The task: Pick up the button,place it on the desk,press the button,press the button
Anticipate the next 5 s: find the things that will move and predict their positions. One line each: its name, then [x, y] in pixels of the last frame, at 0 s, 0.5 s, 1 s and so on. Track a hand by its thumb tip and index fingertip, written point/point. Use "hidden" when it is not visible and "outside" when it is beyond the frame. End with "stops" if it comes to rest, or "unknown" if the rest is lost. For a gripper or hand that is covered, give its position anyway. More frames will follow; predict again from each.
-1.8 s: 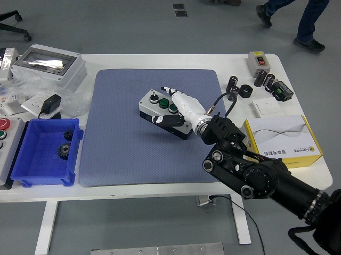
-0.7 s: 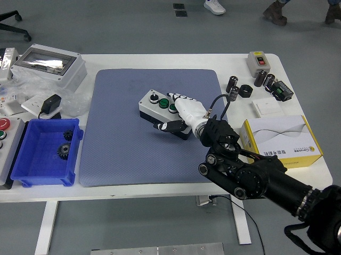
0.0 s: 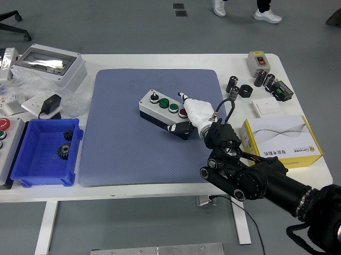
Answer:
grey push-button control box: [167, 114] [167, 114] [158, 115] [149, 121] [148, 132] [155, 137] [158, 139] [160, 139] [161, 139] [162, 138] [163, 137]
white and black robot hand: [164, 127]/[178, 94] [168, 129]/[180, 101] [160, 130]/[171, 102] [154, 136]/[158, 106] [158, 146]/[153, 113] [164, 151]/[161, 119] [166, 154]/[164, 122] [167, 154]/[166, 122] [169, 153]/[165, 121] [171, 152]/[165, 120] [172, 150]/[166, 118]

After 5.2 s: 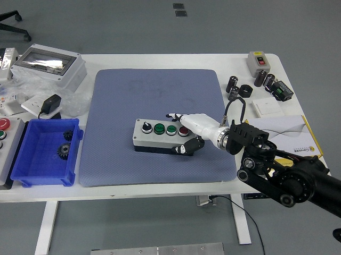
white and black robot hand: [172, 149]/[166, 116] [172, 148]/[165, 115] [172, 141]/[166, 106] [197, 119]/[193, 83] [202, 132]/[192, 111] [198, 135]/[185, 126] [194, 135]/[181, 126] [193, 108]/[179, 99] [202, 74]/[193, 59] [224, 74]/[225, 55] [247, 68]/[249, 52]

